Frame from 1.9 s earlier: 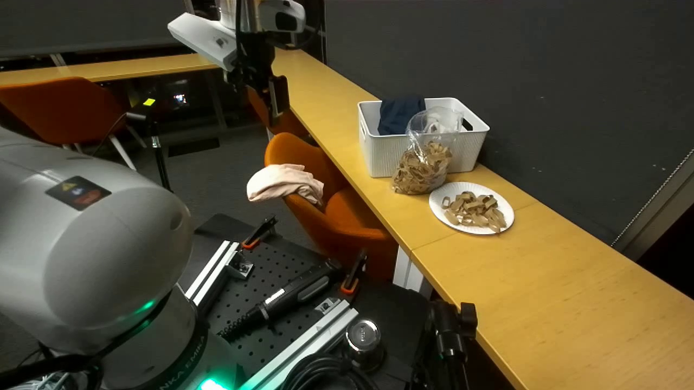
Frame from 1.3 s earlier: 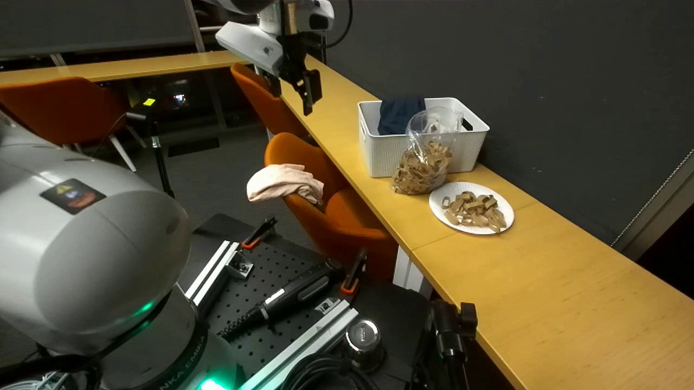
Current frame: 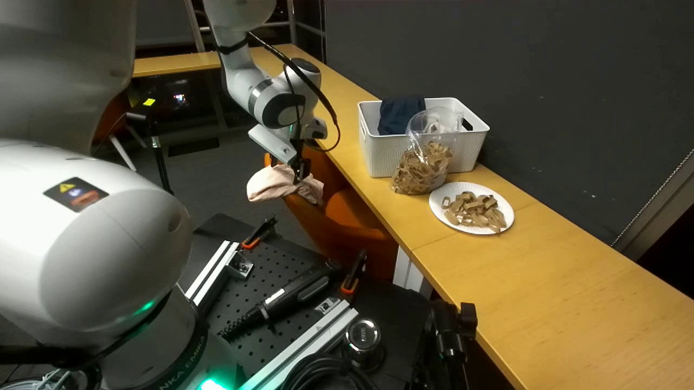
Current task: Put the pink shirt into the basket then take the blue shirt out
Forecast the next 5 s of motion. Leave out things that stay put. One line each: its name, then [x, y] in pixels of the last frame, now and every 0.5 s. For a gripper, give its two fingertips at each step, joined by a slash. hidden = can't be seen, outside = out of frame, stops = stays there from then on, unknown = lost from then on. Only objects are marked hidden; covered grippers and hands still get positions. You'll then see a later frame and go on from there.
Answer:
pink shirt: [285, 183] [285, 183] [286, 182] [302, 166] [330, 138] [362, 110] [394, 100] [388, 109] [367, 117] [364, 121] [365, 125]
gripper: [295, 182]/[274, 166] [292, 182]/[279, 172] [286, 174]/[284, 172] [298, 156]/[297, 154] [332, 116]/[330, 114] [370, 85]/[368, 84] [404, 71]/[402, 70] [389, 94]/[387, 94] [363, 95]/[359, 94] [374, 93]/[358, 87] [399, 87]/[376, 79]

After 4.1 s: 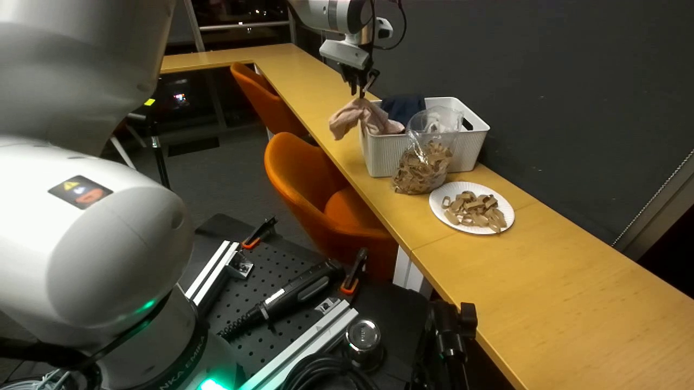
gripper: [362, 97]/[355, 94] [383, 88]/[363, 81] [399, 94]/[376, 86] [403, 113]/[380, 110] [401, 113]/[379, 113] [405, 106]/[383, 110] [404, 107]/[393, 110] [396, 102]/[388, 104] [393, 101]/[374, 103] [391, 103]/[375, 104] [385, 111]/[381, 111]

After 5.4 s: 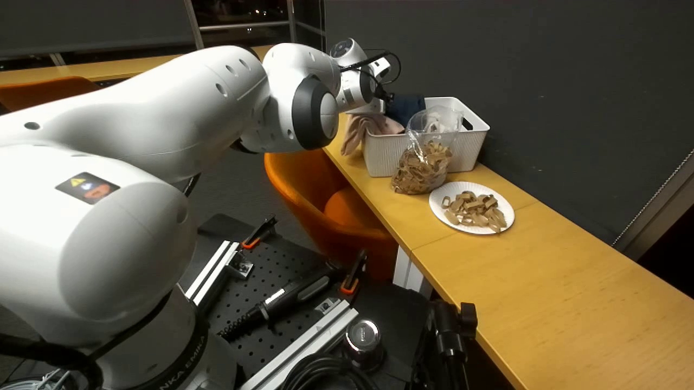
dark blue shirt: [399, 114] [400, 111] [387, 95] [354, 80] [313, 72] [267, 100] [269, 108] [300, 107] [314, 112] [283, 125] [272, 146]
gripper: [385, 109]/[384, 109] [389, 95]/[388, 95] [380, 64]/[379, 64] [346, 35]/[345, 35] [289, 16]/[288, 16] [254, 44]/[253, 44] [266, 68]/[266, 68] [304, 55]/[304, 55] [311, 58]/[311, 58] [262, 82]/[261, 82] [243, 89]/[231, 87]

